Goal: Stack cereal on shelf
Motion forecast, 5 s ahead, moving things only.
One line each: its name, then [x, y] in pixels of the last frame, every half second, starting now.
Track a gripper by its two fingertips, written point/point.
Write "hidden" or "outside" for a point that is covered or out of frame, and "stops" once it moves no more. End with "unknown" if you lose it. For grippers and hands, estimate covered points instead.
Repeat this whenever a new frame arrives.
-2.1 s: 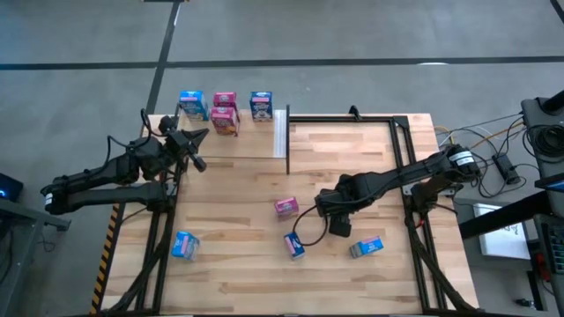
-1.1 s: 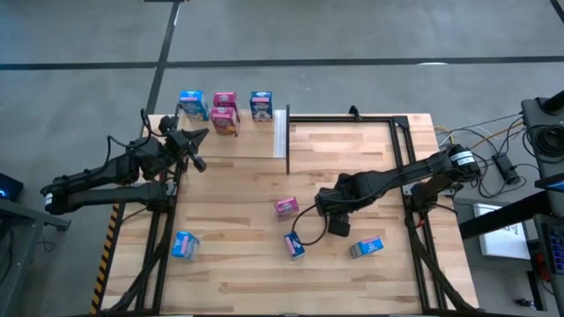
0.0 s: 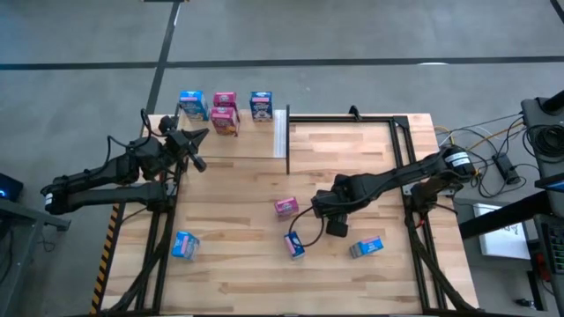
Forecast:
dark blue cereal box: hidden [308, 197] [284, 151] [268, 131] [265, 129] [265, 132] [264, 131] [260, 131] stops
robot's right gripper: [332, 214]/[333, 207] [316, 199]/[317, 192] [296, 157]/[297, 149] [275, 137]/[277, 129] [272, 135]/[273, 127] [271, 137]/[271, 129] [270, 138]/[271, 127] [266, 135]/[268, 123] [266, 131]/[268, 119] [262, 132]/[264, 119] [264, 148]/[264, 147]

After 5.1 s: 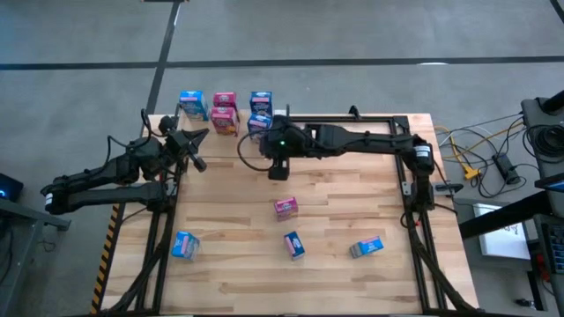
robot's left gripper: [209, 129]/[209, 129] [209, 129]/[209, 129] [209, 129]/[209, 129] [209, 129]/[209, 129] [209, 129]/[209, 129] [209, 129]/[209, 129] [209, 129]/[209, 129] [209, 129]/[209, 129] [209, 129]/[209, 129] [212, 132]/[212, 132] [221, 143]/[221, 143]
robot's right gripper: [263, 148]/[263, 148] [265, 139]/[265, 139] [266, 134]/[266, 134] [261, 138]/[261, 137] [257, 134]/[257, 134] [258, 129]/[258, 129] [257, 128]/[258, 128] [258, 140]/[258, 140] [272, 152]/[272, 152] [282, 158]/[282, 158] [298, 154]/[298, 153]

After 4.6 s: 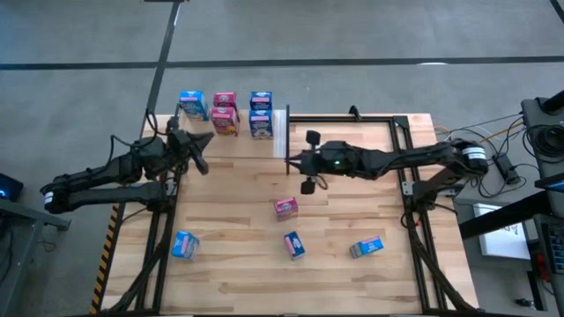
robot's left gripper: [214, 133]/[214, 133] [223, 145]/[223, 145] [226, 152]/[226, 152] [212, 163]/[212, 163] [209, 204]/[209, 204] [180, 249]/[188, 250] [170, 238]/[186, 240] [173, 239]/[188, 242] [176, 241]/[191, 243] [179, 242]/[189, 244] [201, 231]/[208, 237]
robot's right gripper: [284, 160]/[284, 159] [300, 152]/[300, 152] [300, 150]/[300, 150] [306, 142]/[306, 142] [316, 138]/[316, 138] stops

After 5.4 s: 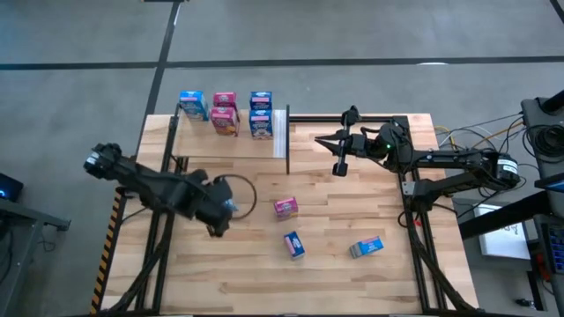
light blue cereal box: [225, 206] [214, 176] [202, 146] [195, 130] [191, 130] [195, 130] [196, 129] [196, 127] stops
robot's left gripper: [217, 198]/[221, 207] [214, 159]/[216, 170] [196, 132]/[197, 141] [189, 125]/[189, 133] [187, 120]/[187, 128] [193, 119]/[193, 126] [194, 119]/[194, 127] [191, 114]/[192, 125] [190, 106]/[192, 118] [203, 139]/[205, 143] [196, 146]/[196, 146]

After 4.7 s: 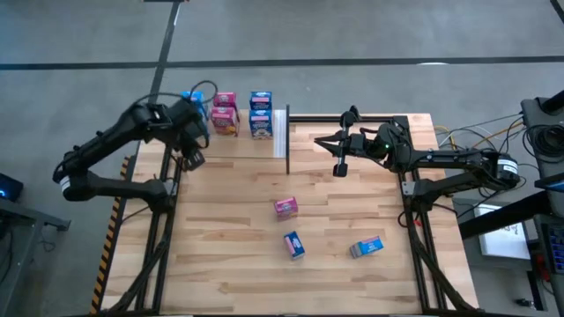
robot's left gripper: [198, 148]/[199, 149] [195, 138]/[195, 138] [191, 134]/[192, 134] [188, 131]/[188, 132] [199, 140]/[199, 140] [206, 128]/[206, 128] [205, 126]/[205, 126] [203, 125]/[203, 125] [208, 116]/[208, 116] [196, 114]/[196, 114] [194, 113]/[195, 113]

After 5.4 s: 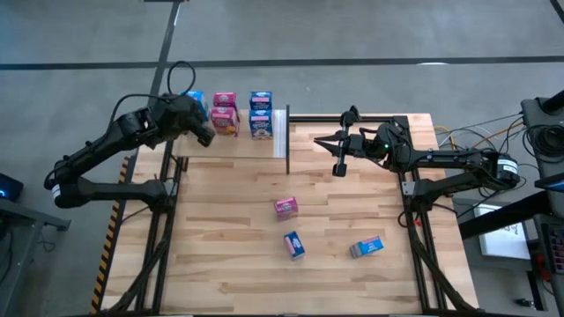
robot's left gripper: [205, 114]/[205, 114] [226, 129]/[226, 129] [227, 133]/[227, 133] [221, 136]/[221, 136] [211, 134]/[211, 134] [211, 134]/[211, 134] [211, 134]/[211, 135] [209, 133]/[209, 133] [212, 144]/[212, 144] [213, 157]/[213, 157] [212, 156]/[212, 156]
robot's right gripper: [314, 140]/[314, 139] [313, 139]/[313, 139] [311, 144]/[311, 144] [305, 150]/[305, 150] [304, 153]/[304, 153] [312, 175]/[312, 175] [309, 194]/[309, 194] [301, 208]/[301, 208] [297, 236]/[297, 236] [292, 252]/[294, 249] [288, 250]/[299, 238]

